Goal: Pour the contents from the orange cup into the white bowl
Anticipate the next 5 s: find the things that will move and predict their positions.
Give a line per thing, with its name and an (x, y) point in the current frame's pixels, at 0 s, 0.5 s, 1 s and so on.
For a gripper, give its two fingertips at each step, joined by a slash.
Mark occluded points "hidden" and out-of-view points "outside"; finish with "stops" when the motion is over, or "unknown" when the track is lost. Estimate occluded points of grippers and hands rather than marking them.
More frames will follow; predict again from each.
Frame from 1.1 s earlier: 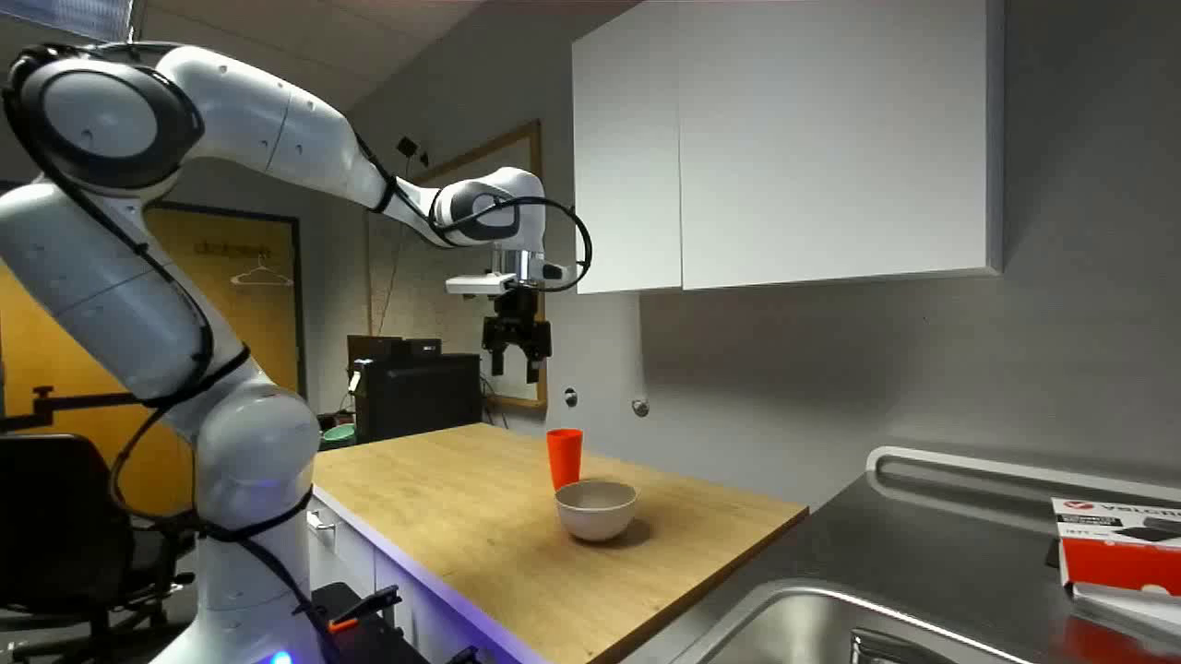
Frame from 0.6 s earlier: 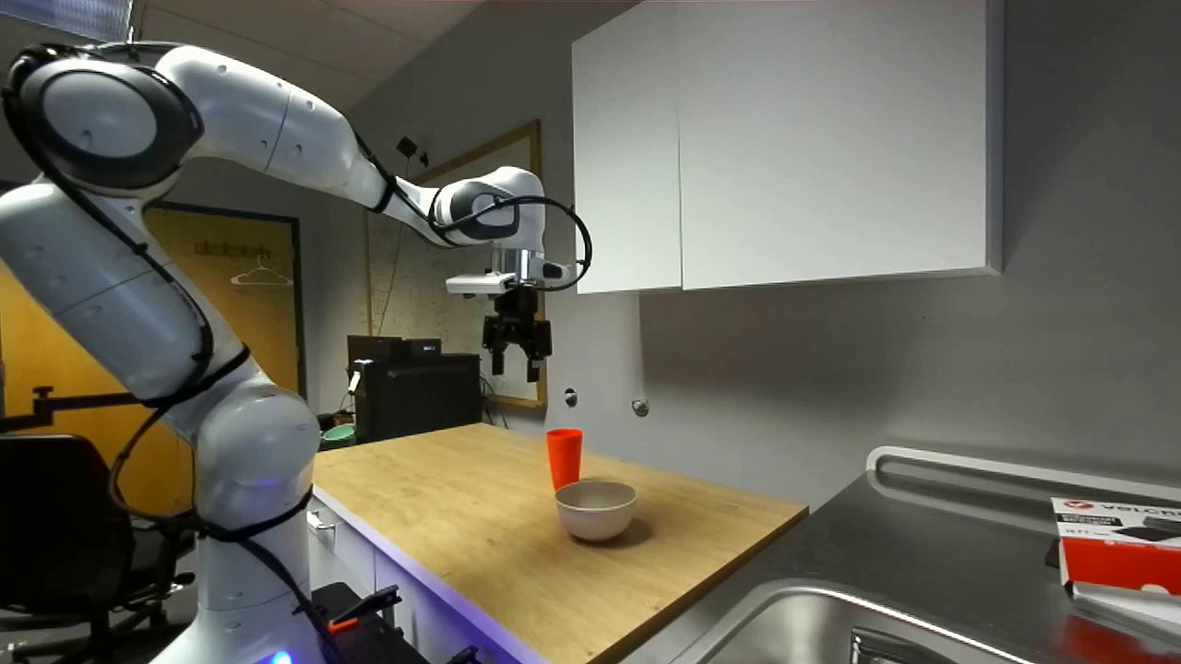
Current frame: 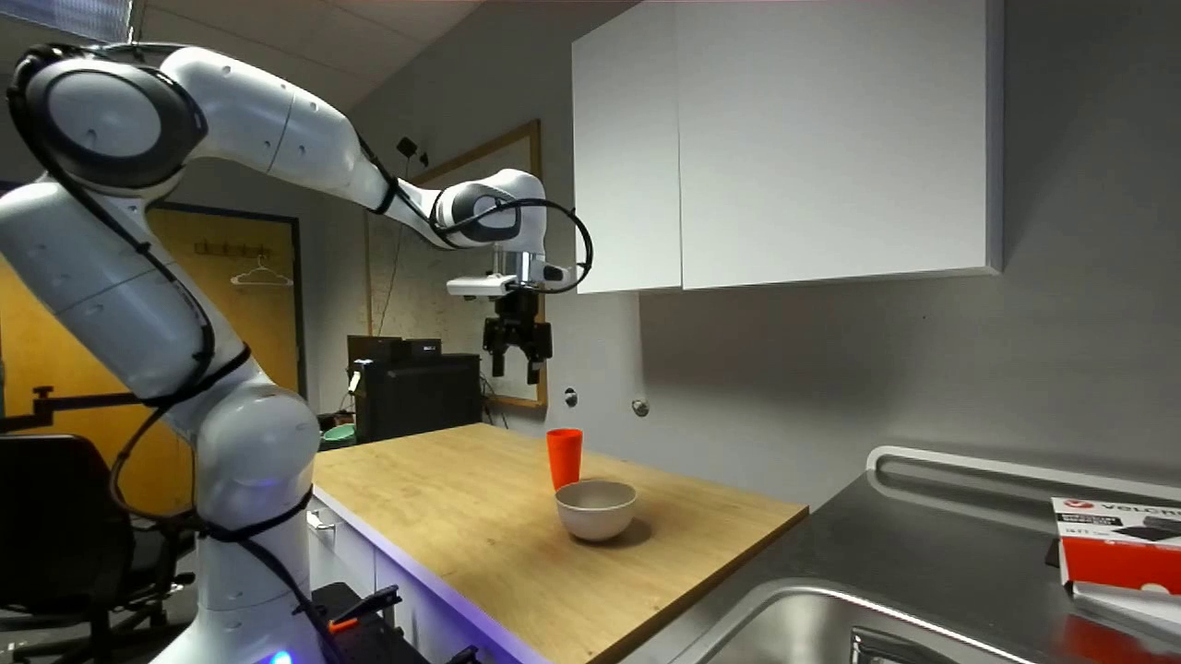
orange cup: (565, 459) (565, 459) (565, 459) (565, 459) (565, 459) (565, 459) (569, 457) (580, 452) (593, 444) (606, 437) (606, 442)
gripper: (533, 382)/(500, 376) (544, 391)/(513, 383) (544, 397)/(518, 388) (555, 405)/(530, 396) (563, 421)/(540, 412) (567, 444)/(547, 434) (564, 446)/(557, 442) (568, 437)/(567, 436) (582, 422)/(581, 421) (602, 417)/(601, 415) (601, 425)/(601, 424)

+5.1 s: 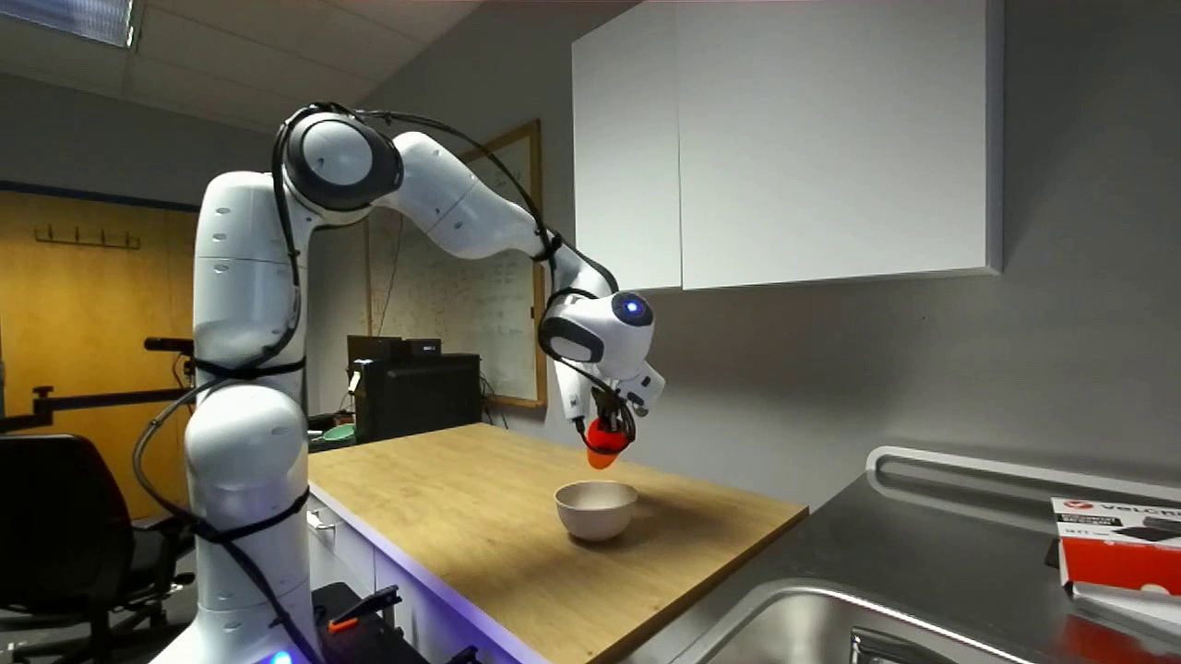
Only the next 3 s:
orange cup: (605, 443) (599, 446) hidden hidden hidden hidden (592, 413)
gripper: (600, 427)/(600, 425) (595, 434)/(595, 432) (590, 414)/(589, 412) (584, 405)/(584, 404) (582, 403)/(582, 401) (593, 400)/(593, 399) (596, 396)/(596, 394)

